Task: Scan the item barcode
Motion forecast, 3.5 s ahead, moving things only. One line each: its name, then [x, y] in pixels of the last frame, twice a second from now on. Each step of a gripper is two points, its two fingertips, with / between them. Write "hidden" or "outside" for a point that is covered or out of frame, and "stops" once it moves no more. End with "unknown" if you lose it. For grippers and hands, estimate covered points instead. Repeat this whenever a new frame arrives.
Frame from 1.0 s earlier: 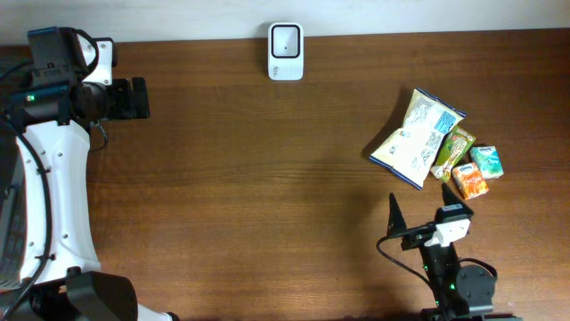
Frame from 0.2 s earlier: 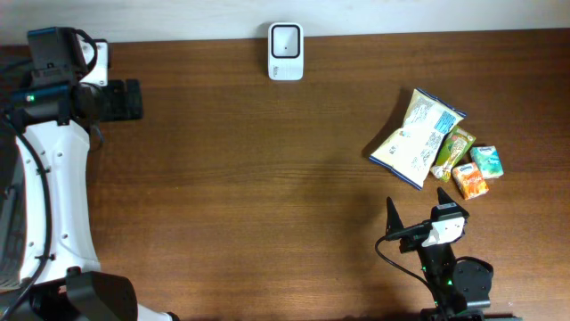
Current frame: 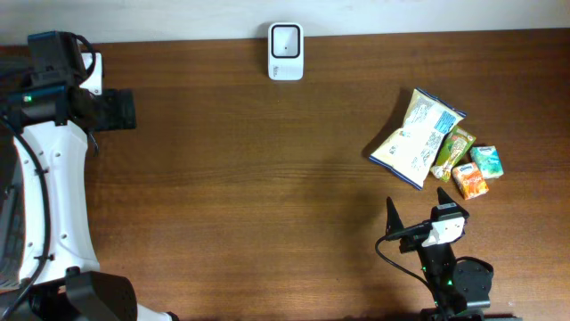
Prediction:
robot's left gripper: [73, 116]/[126, 112] [106, 128]/[156, 122] [142, 177]/[189, 178] [146, 211]/[191, 209] [133, 205]/[183, 201] stops

